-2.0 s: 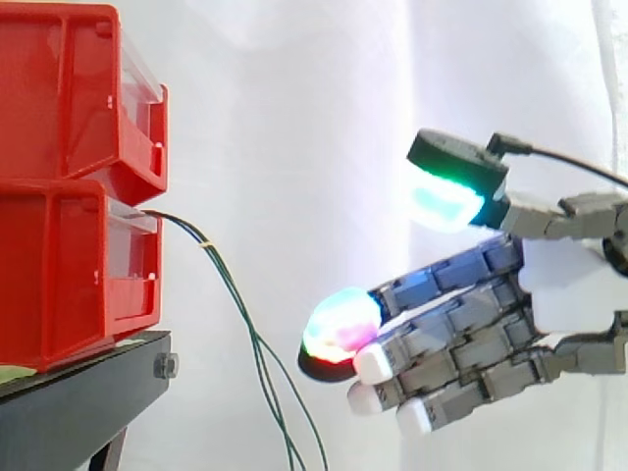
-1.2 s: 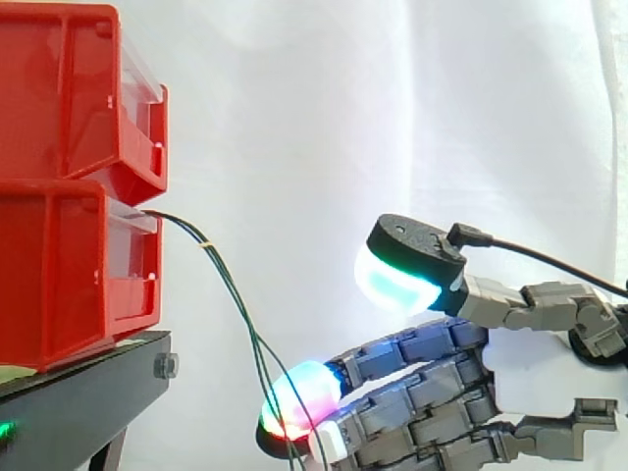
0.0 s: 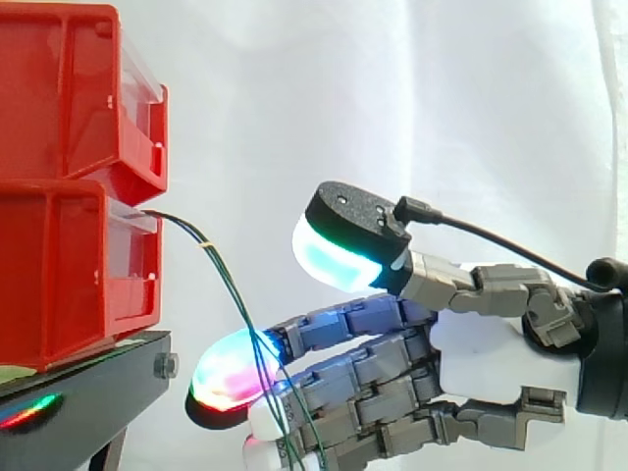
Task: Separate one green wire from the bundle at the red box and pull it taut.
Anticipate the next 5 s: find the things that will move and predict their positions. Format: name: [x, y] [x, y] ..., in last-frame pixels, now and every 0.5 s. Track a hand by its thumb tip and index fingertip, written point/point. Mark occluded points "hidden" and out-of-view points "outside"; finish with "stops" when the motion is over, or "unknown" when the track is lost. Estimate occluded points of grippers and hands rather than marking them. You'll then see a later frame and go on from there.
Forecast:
thin green wire: [250, 327] [271, 297] [282, 288] [294, 289] [309, 287] [335, 277] [382, 250] [387, 238] [386, 234] [380, 246] [385, 244]
thin green wire: [247, 322] [257, 306] [267, 299] [283, 294] [304, 286] [319, 283] [371, 254] [378, 234] [377, 227] [374, 244] [378, 241]
thin green wire: [246, 320] [251, 299] [260, 292] [279, 291] [301, 287] [316, 285] [366, 253] [372, 233] [371, 228] [369, 248] [371, 244]
five-fingered robot hand: [308, 257]/[214, 358] [310, 176]/[189, 285] [310, 145]/[178, 255] [289, 156]/[179, 251] [256, 172]/[182, 246] [266, 196]/[233, 247] [289, 185]/[278, 216] [283, 180]/[279, 197] [279, 175]/[277, 191] [284, 195]/[277, 206] [285, 188]/[275, 201]

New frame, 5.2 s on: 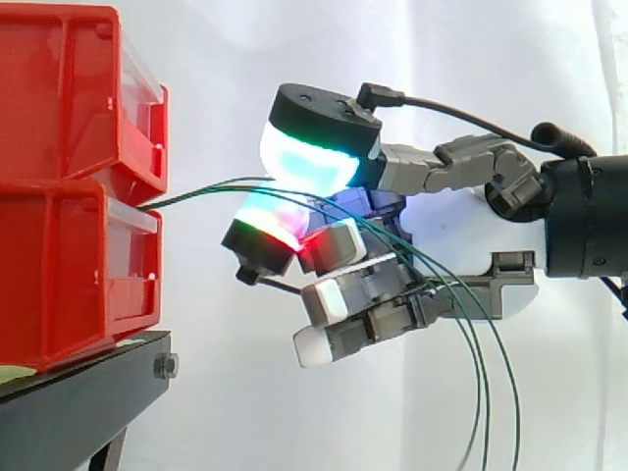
thin green wire: [390, 238] [424, 211] [413, 219] [410, 218] [414, 210] [413, 219] [410, 225] [407, 227] [404, 230] [401, 233] [401, 237]
thin green wire: [381, 235] [408, 207] [395, 230] [395, 228] [401, 213] [399, 221] [396, 227] [393, 230] [389, 234] [389, 237] [392, 244]
thin green wire: [373, 236] [237, 305] [244, 309] [224, 306] [220, 304] stops
five-fingered robot hand: [284, 178]/[274, 193] [312, 185]/[289, 172] [295, 116]/[290, 177] [298, 150]/[290, 171] [296, 150]/[301, 166] [301, 140]/[308, 174] [304, 139]/[310, 179] [304, 142]/[309, 181] [305, 146]/[308, 183] [305, 163]/[309, 185] [306, 177]/[312, 190]

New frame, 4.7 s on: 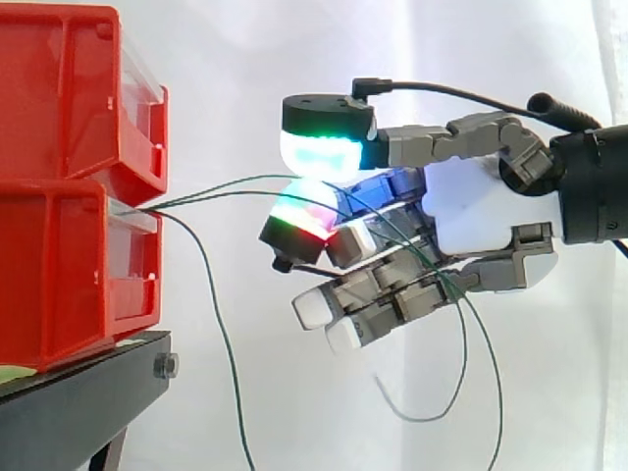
thin green wire: [399, 235] [401, 238] [388, 242] [390, 241] [392, 241] [386, 247] [377, 253] [369, 251] [361, 250] [356, 253] [352, 257]
thin green wire: [391, 238] [394, 247] [377, 258] [376, 256] [375, 254] [364, 264] [349, 277] [328, 290] [307, 303] [301, 306] [298, 308]
thin green wire: [216, 304] [215, 304] [217, 304] [216, 304] [215, 304] [212, 303] [210, 302] [207, 302] stops
five-fingered robot hand: [305, 173]/[310, 186] [307, 181]/[313, 192] [316, 200]/[321, 211] [320, 199]/[324, 210] [323, 198]/[326, 209] [330, 214]/[334, 225] [339, 231]/[344, 242] [351, 238]/[356, 248] [363, 245]/[368, 255] [365, 251]/[367, 261] [364, 257]/[364, 266]

